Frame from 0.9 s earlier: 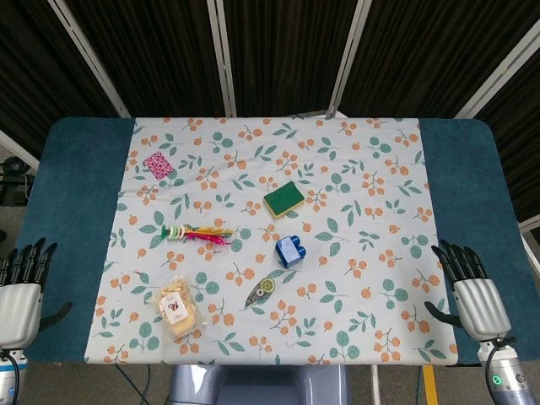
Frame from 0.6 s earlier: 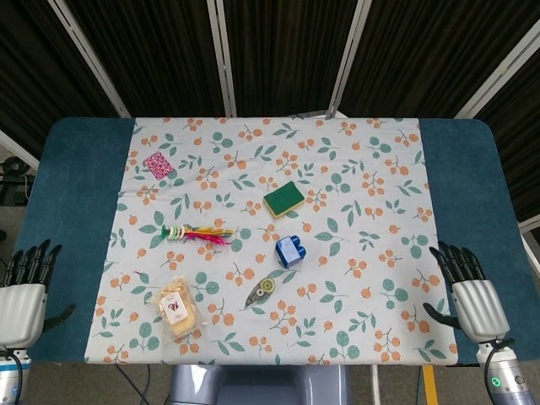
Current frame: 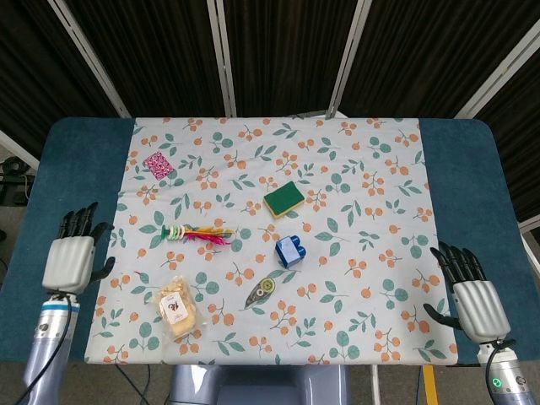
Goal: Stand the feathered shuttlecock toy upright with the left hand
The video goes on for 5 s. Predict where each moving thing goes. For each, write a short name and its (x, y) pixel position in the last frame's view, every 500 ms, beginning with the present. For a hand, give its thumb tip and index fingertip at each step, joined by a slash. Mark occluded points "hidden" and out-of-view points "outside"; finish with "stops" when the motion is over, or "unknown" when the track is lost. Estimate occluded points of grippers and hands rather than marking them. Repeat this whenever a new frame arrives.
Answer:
left robot hand: (113, 258)/(112, 227) (183, 230)/(186, 219) (213, 230)/(214, 221) (218, 234)/(218, 225) (217, 236)/(217, 226) (220, 236)/(220, 228) (221, 237)/(221, 231) (220, 236)/(220, 232) (224, 234)/(225, 230) (207, 227)/(207, 222) (185, 227)/(184, 222)

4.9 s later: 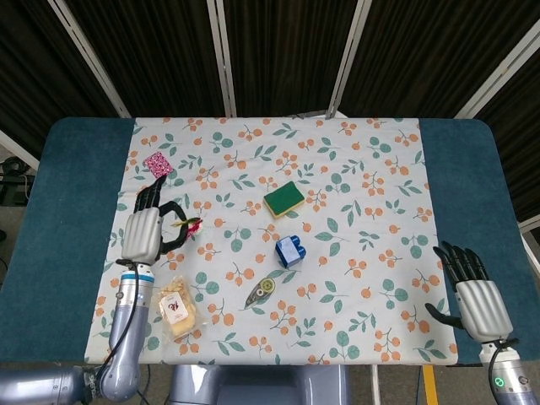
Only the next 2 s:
feathered shuttlecock toy: (191, 226) (188, 234) (199, 245) stops
left robot hand: (186, 225)/(185, 220) (182, 233)/(181, 228) (193, 243)/(193, 236) (198, 249)/(184, 207) (147, 250)/(135, 194)

